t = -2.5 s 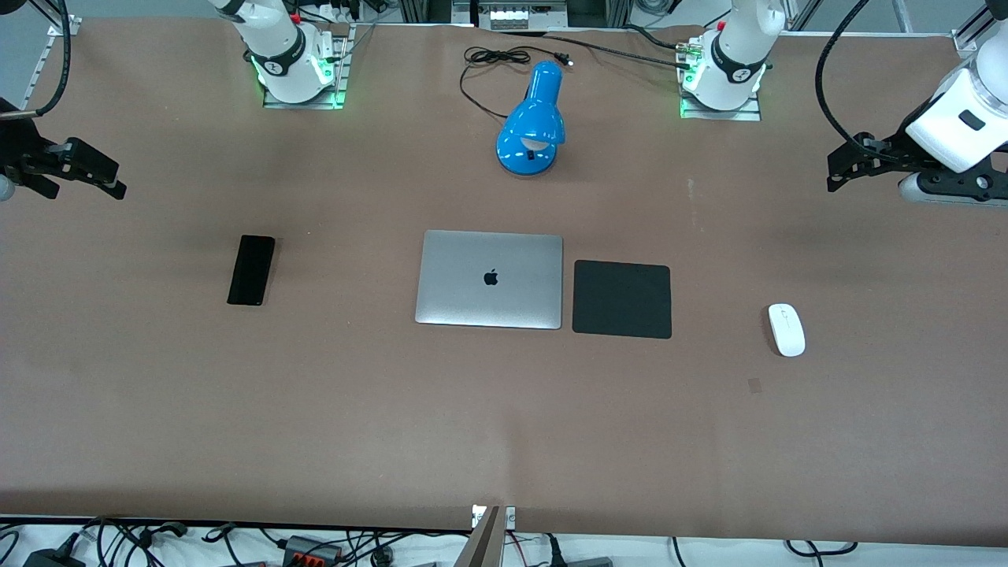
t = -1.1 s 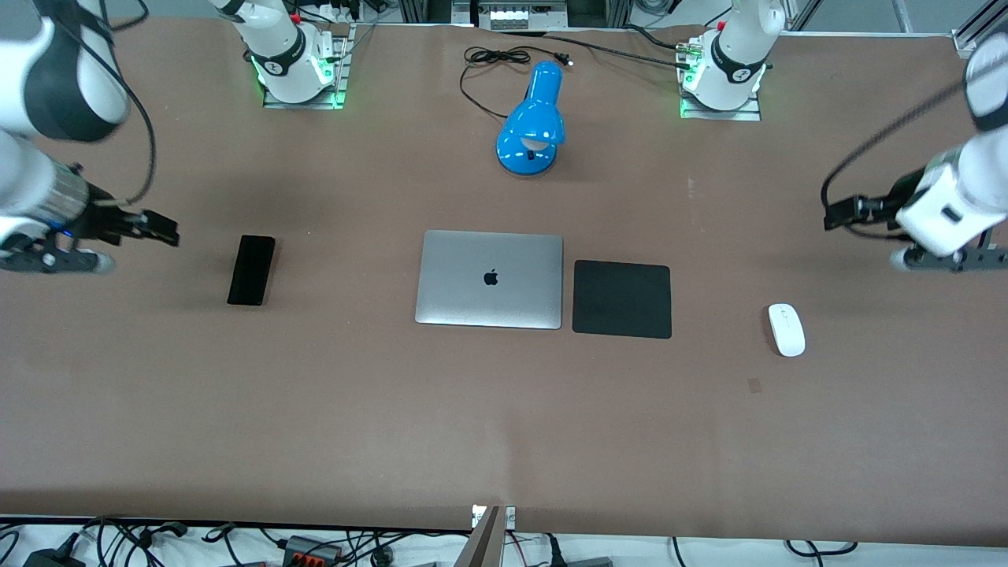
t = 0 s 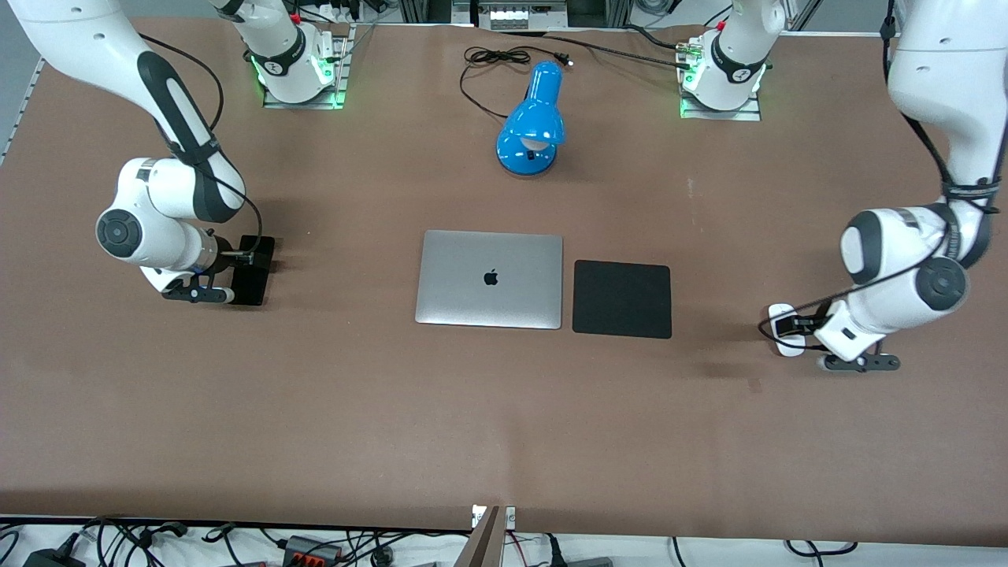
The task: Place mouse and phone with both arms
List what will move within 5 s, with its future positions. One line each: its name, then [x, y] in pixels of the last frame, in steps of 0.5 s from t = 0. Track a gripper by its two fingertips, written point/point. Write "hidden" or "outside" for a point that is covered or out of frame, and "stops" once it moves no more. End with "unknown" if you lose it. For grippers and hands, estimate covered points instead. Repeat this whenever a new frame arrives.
black smartphone: [252, 269] [252, 269] [252, 269] [252, 269] [266, 268] [300, 266] [335, 264] [362, 266] [380, 273] [387, 277] [387, 277]
white computer mouse: [786, 329] [786, 329] [786, 329] [788, 332] [771, 325] [727, 304] [683, 282] [660, 271] hidden hidden [622, 287]
robot's left gripper: [779, 333]/[822, 333] [763, 330]/[804, 331] [767, 330]/[804, 331] [771, 331]/[798, 332] [779, 336]/[806, 336] [793, 332]/[824, 335] [688, 296]/[719, 298] [621, 275]/[650, 276] [604, 275]/[631, 277] [603, 280]/[629, 283] [607, 287]/[634, 289]
robot's right gripper: [225, 261]/[264, 264] [228, 263]/[265, 266] [226, 265]/[264, 270] [230, 264]/[267, 270] [233, 265]/[265, 271] [239, 266]/[269, 270] [295, 265]/[327, 268] [353, 260]/[384, 266] [364, 267]/[395, 274] [371, 272]/[405, 280] [344, 278]/[387, 287]

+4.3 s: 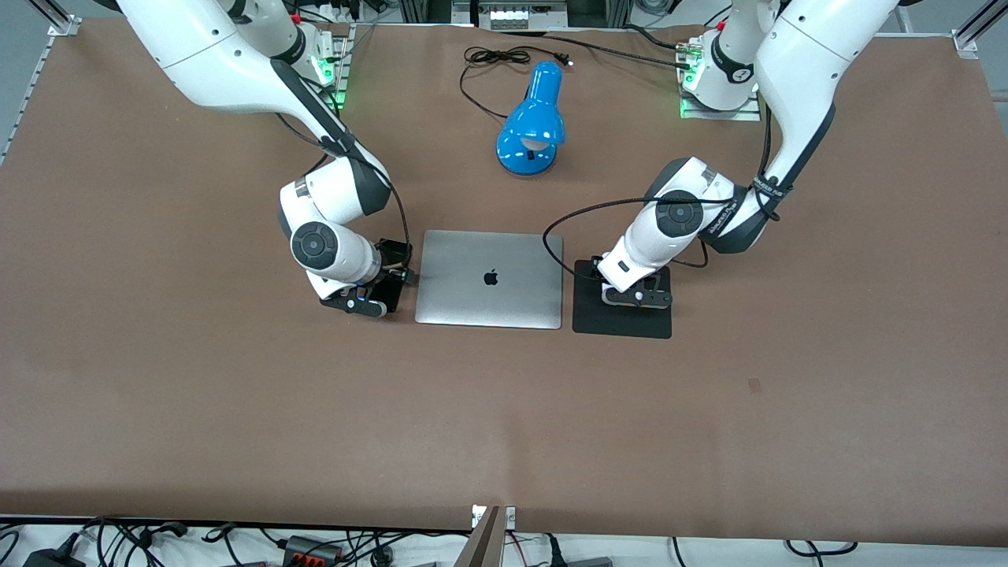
robot's left gripper: [600, 278]/[626, 280] [607, 286]/[633, 288] [604, 286]/[640, 289] [616, 295]/[659, 298] [669, 251]/[722, 256] [705, 224]/[766, 230] [822, 198]/[883, 203] [833, 195]/[895, 199] [836, 191]/[898, 195] stops
robot's right gripper: [372, 270]/[403, 277] [361, 279]/[401, 288] [280, 283]/[331, 289] [181, 285]/[240, 293] [56, 266]/[117, 269] [41, 251]/[107, 252] [58, 228]/[120, 228] [60, 218]/[122, 218] stops

